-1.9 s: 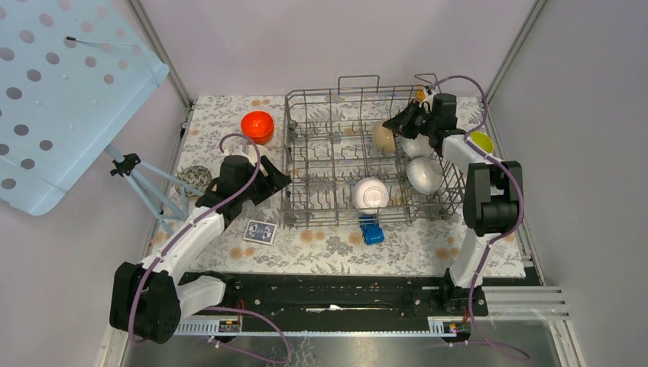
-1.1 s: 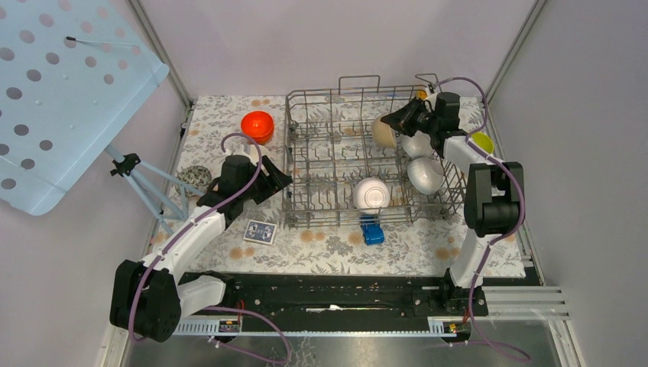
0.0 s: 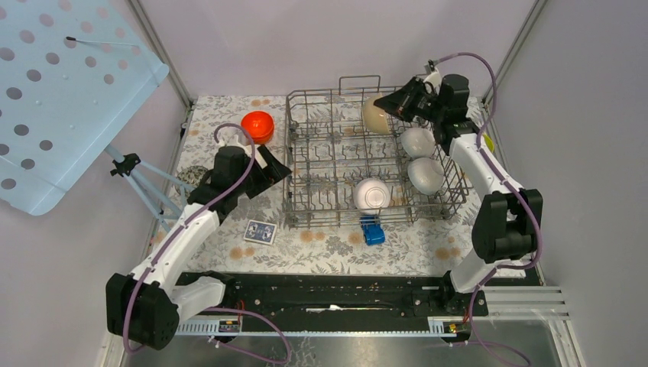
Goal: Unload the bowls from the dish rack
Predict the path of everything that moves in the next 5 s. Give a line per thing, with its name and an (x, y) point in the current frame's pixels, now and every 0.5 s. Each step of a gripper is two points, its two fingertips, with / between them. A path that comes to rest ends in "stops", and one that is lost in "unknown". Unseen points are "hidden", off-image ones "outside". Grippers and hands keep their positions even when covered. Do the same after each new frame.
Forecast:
beige bowl: (378, 115) (343, 129) (356, 188) (343, 220) (339, 246) (342, 258) (343, 263) (341, 266) (341, 267) (338, 265) (335, 259)
robot's left gripper: (270, 183)/(289, 170) (258, 162)/(281, 149) (242, 166)/(263, 153) (257, 173)/(280, 168) (289, 199)/(315, 207) (298, 218)/(323, 233) (312, 231)/(333, 246) (318, 243)/(329, 252) (323, 253)/(327, 257) (326, 255)/(326, 255) (322, 249)/(322, 249)
robot's right gripper: (375, 102)/(376, 103) (335, 128)/(337, 127) (346, 196)/(348, 194) (321, 246)/(322, 243) (332, 273)/(332, 270) (340, 284)/(340, 282) (341, 289)/(341, 286) (337, 290)/(337, 287) (337, 290)/(337, 287) (334, 292)/(334, 288) (330, 303)/(331, 275)

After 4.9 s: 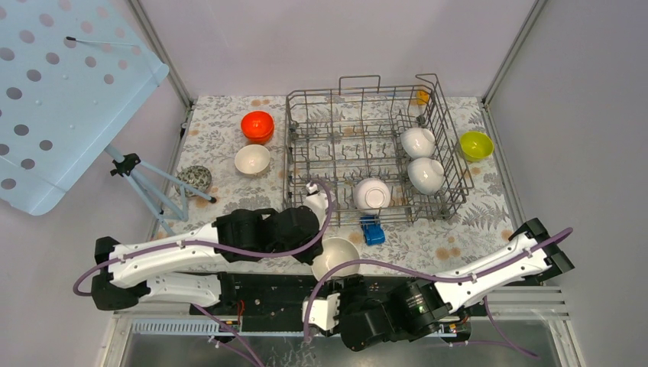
beige bowl: (335, 261) (334, 252) (321, 237) (310, 234) (308, 231) (307, 233) (308, 235) (309, 236) (309, 235) (298, 222) (269, 162)
robot's left gripper: (321, 250)/(321, 250) (319, 243)/(319, 243) (305, 234)/(305, 234) (291, 233)/(291, 233) (290, 230)/(290, 230) (288, 230)/(288, 230) (281, 226)/(292, 225) (287, 229)/(294, 229) (291, 233)/(291, 233) (282, 220)/(282, 220) (246, 153)/(246, 153)
robot's right gripper: (330, 301)/(331, 277) (314, 313)/(323, 270) (322, 230)/(351, 211) (322, 223)/(342, 213) (324, 221)/(338, 214) (326, 219)/(326, 219) (329, 223)/(329, 223) (329, 223)/(329, 223) (329, 223)/(329, 223) (311, 225)/(341, 209) (322, 226)/(351, 208)

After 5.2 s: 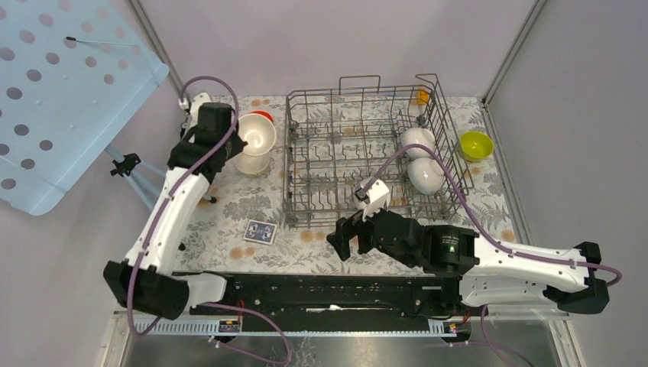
beige bowl: (255, 134) (248, 141) (249, 147) (250, 151) stops
robot's left gripper: (236, 143)/(236, 143) (236, 152)/(236, 152) (234, 157)/(234, 157) (236, 163)/(236, 163) (240, 166)/(240, 166) (238, 167)/(243, 161) (236, 162)/(242, 154) (235, 164)/(238, 160) (236, 164)/(237, 163) (237, 165)/(237, 165) (234, 167)/(240, 160)

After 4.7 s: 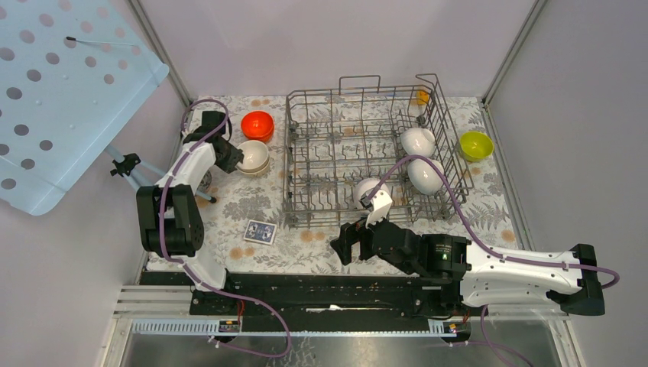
robot's left gripper: (236, 168)/(240, 162) (232, 168)/(238, 159) (234, 168)/(239, 162) (235, 167)/(239, 162) (238, 166)/(238, 166) (238, 165)/(238, 165) (237, 168)/(243, 160) (238, 150)/(251, 136) (267, 147)/(270, 145) (269, 151)/(271, 150) (270, 152)/(271, 151)
robot's right gripper: (331, 242)/(358, 227) (332, 241)/(359, 227) (333, 242)/(359, 227) (333, 241)/(360, 227) (335, 242)/(361, 228) (335, 242)/(361, 228) (335, 242)/(361, 228) (344, 237)/(371, 224) stops

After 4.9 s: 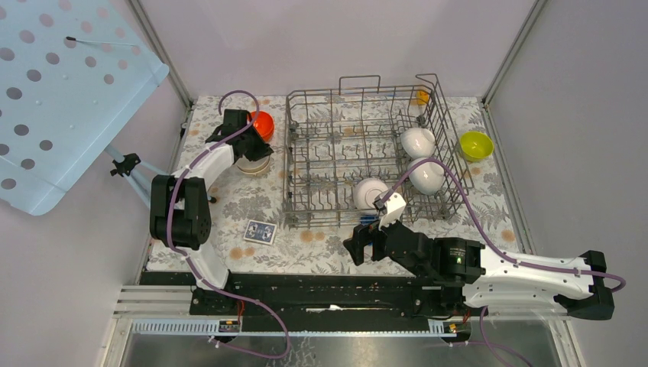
white ribbed bowl: (372, 195) (372, 195) (372, 195) (372, 195) (372, 195) (375, 196) (375, 196) (371, 197) (364, 202) stops
robot's left gripper: (270, 152)/(271, 151) (268, 152)/(274, 147) (250, 142)/(270, 126) (271, 172)/(295, 163) (287, 185)/(305, 181) (294, 189)/(303, 187) (292, 191)/(295, 191) (287, 192)/(288, 192) (275, 197)/(276, 197) (259, 181)/(288, 178) (307, 148)/(330, 139)
robot's right gripper: (344, 241)/(371, 227) (345, 241)/(372, 227) (366, 231)/(394, 222) (378, 221)/(410, 219) (379, 208)/(410, 210) (375, 207)/(404, 208) (379, 200)/(411, 197) (389, 191)/(423, 186) (398, 188)/(433, 184) (402, 187)/(438, 183) (397, 179)/(434, 176)

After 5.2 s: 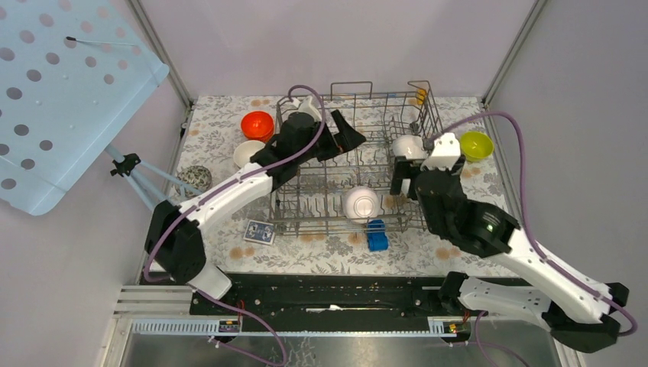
robot's left gripper: (343, 147)/(364, 138) (376, 123)/(396, 114) (376, 133)/(393, 123) (384, 142)/(399, 133) (387, 146)/(401, 136) (385, 149)/(401, 141) (385, 132)/(403, 129) (394, 144)/(411, 142) (394, 156)/(413, 149) (396, 151)/(415, 141) (397, 164)/(418, 154)
robot's right gripper: (396, 168)/(434, 166) (441, 136)/(469, 154) (438, 142)/(462, 163) (436, 145)/(459, 163) (434, 146)/(456, 163) (434, 146)/(456, 163) (433, 147)/(456, 163) (432, 150)/(456, 165) (432, 152)/(456, 167) stops

